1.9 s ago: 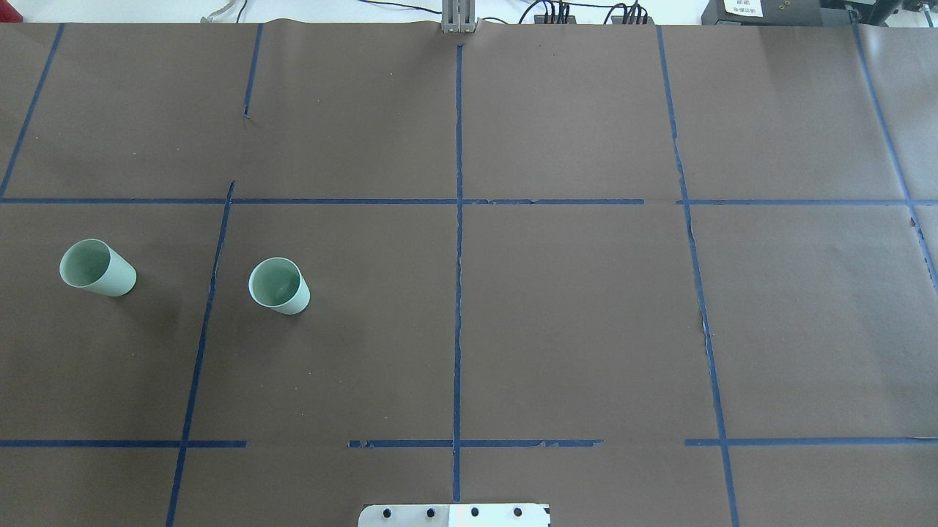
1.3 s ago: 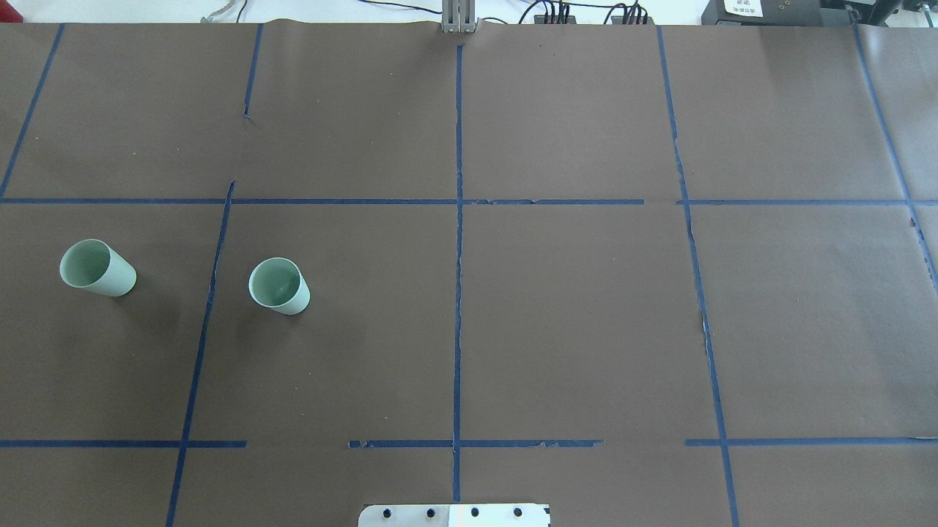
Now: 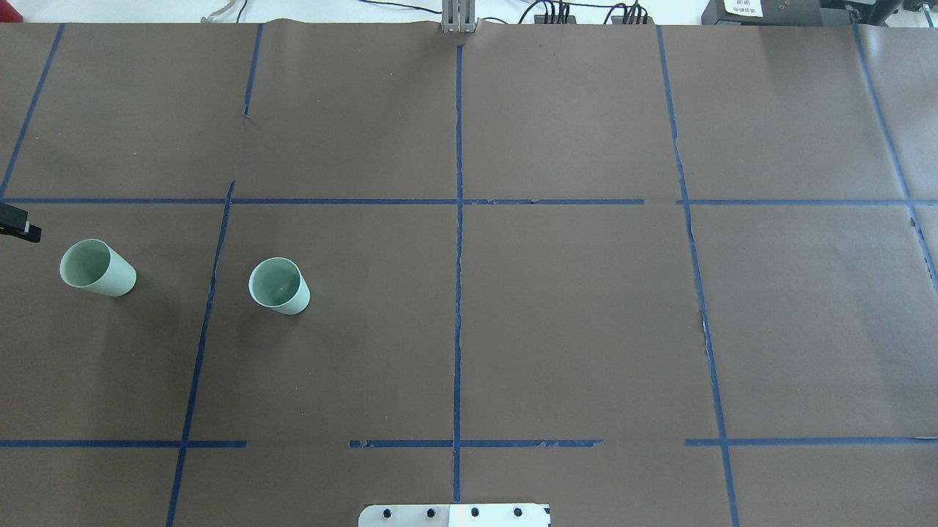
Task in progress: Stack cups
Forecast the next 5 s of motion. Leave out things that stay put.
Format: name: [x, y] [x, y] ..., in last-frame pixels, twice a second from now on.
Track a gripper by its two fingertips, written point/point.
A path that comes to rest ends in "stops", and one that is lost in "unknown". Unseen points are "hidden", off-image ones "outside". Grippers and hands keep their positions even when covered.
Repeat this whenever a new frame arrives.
pale green cup: [98, 268] [98, 268] [98, 268] [98, 268] [94, 260] [128, 245] [163, 231] [224, 231] [250, 241] [253, 250] [253, 257]
robot's left gripper: outside/[43, 240] [12, 256]/[67, 253] [32, 263]/[86, 261] [56, 266]/[86, 265] [69, 259]/[70, 259] [31, 225]/[33, 224] [85, 215]/[87, 214] [204, 241]/[206, 240] [233, 250]/[235, 249] [227, 257]/[229, 257] [227, 266]/[229, 266]

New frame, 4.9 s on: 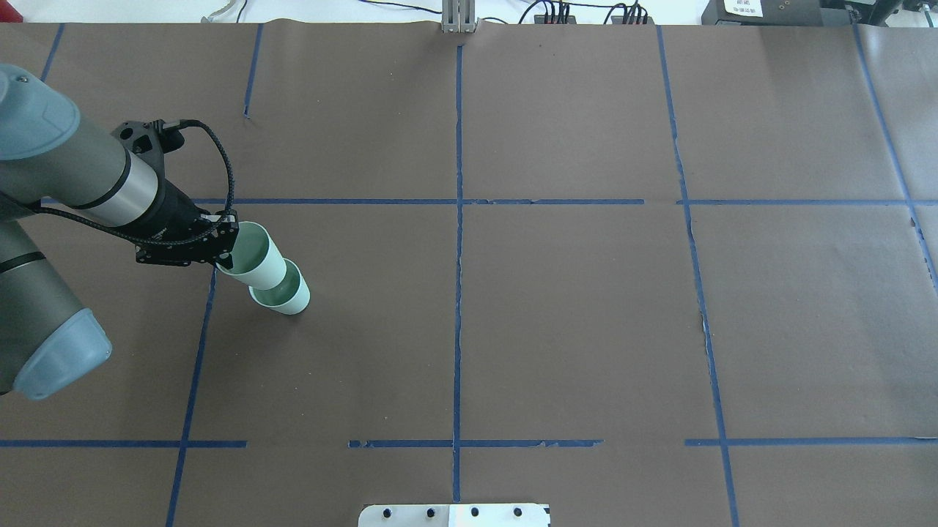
pale green cup: [251, 255] [257, 264] [273, 280] stops
robot's left gripper: [225, 263]/[227, 263] [231, 272]/[233, 271] [221, 272]/[254, 263] [178, 245]/[239, 233] [50, 177]/[113, 181] outside outside outside outside stops

